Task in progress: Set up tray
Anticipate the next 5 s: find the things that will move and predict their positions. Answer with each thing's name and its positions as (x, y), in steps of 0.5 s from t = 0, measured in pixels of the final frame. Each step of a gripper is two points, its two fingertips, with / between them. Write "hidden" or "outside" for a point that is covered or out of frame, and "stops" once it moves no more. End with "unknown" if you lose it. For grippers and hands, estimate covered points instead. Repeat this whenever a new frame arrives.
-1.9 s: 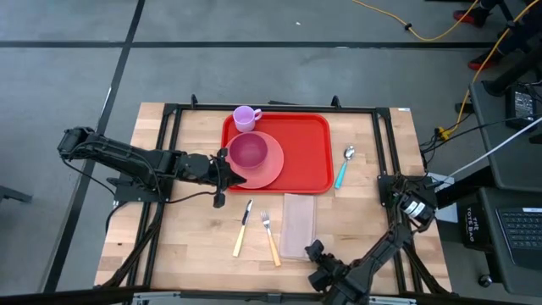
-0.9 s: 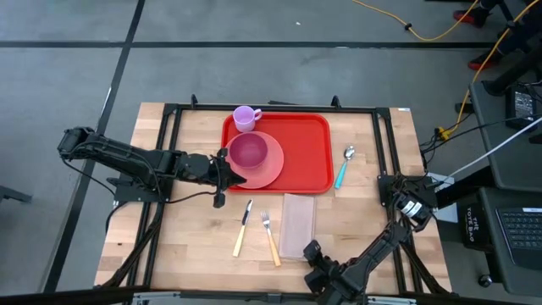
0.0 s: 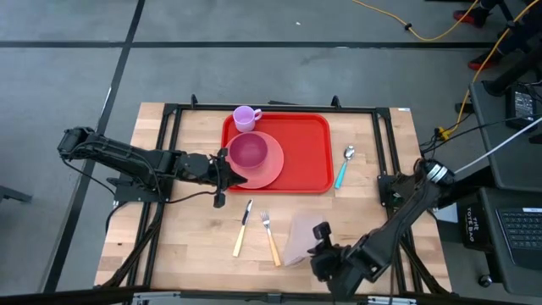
folded gray napkin: (302, 238) (302, 227) (305, 214) (309, 190) (308, 162) (307, 139) (303, 125) (304, 131) (304, 136) (303, 141) (303, 144)
robot's right gripper: (309, 253)/(309, 252) (313, 243)/(312, 242) (315, 212)/(315, 210) (318, 184)/(318, 182) (312, 149)/(312, 148) (310, 130)/(310, 129) (307, 113)/(306, 112) (307, 122)/(307, 121) (310, 138)/(310, 137) (309, 148)/(308, 147) (312, 156)/(311, 154)

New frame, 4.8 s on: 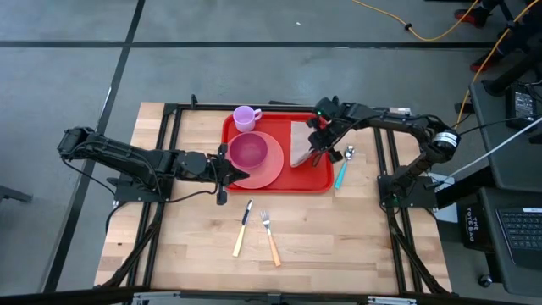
robot's left gripper: (249, 176)/(249, 176) (249, 176)/(249, 176) (249, 176)/(249, 176) (249, 176)/(249, 176) (249, 176)/(249, 176) (250, 175)/(250, 176) (249, 178)/(249, 178) (244, 179)/(244, 180) (235, 176)/(235, 177) stops
robot's right gripper: (311, 153)/(310, 152) (312, 158)/(311, 156) (312, 158)/(311, 156) (312, 158)/(310, 155) (314, 159)/(311, 152) (311, 153)/(310, 150) (307, 156)/(306, 155) (295, 175)/(295, 175) (283, 192)/(283, 191) (276, 220)/(276, 220) (270, 227)/(270, 227)

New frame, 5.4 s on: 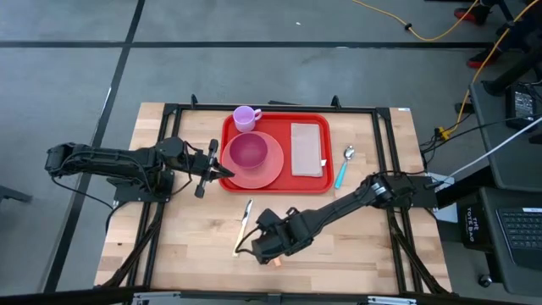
robot's right gripper: (272, 235)/(272, 235) (272, 243)/(273, 241) (271, 240)/(272, 239) (271, 241)/(272, 240) (273, 246)/(274, 244) (268, 248)/(270, 246) (266, 251)/(275, 242) (268, 248)/(279, 239) (273, 245)/(283, 236) (277, 241)/(287, 232) (280, 240)/(285, 234)

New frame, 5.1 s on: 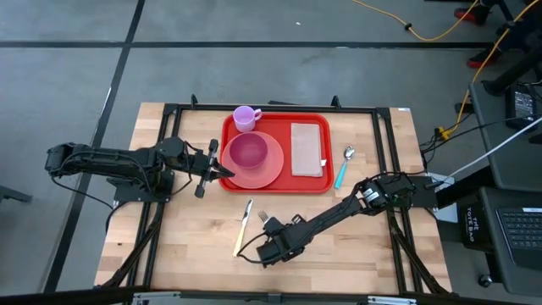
orange-handled fork: (275, 236) (279, 232) (283, 224) (288, 212) (301, 200) (311, 188) (312, 174) (313, 159) (314, 150) (308, 146) (307, 146)
robot's right gripper: (280, 239)/(285, 234) (282, 237)/(284, 235) (289, 229)/(291, 226) (288, 209)/(290, 206) (304, 197)/(307, 195) (312, 193)/(313, 191) (317, 185)/(319, 183) (315, 167)/(317, 166) (313, 159)/(315, 158) (304, 150)/(307, 149) (306, 152)/(308, 152)

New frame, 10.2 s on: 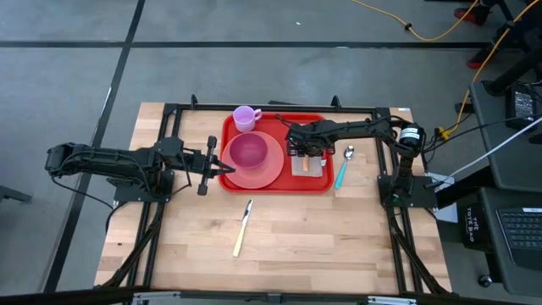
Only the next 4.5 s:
robot's right gripper: (303, 153)/(311, 153) (301, 151)/(309, 150) (317, 145)/(325, 144) (327, 163)/(336, 161) (339, 166)/(348, 167) (339, 172)/(348, 174) (338, 176)/(346, 178) (340, 169)/(348, 172) stops

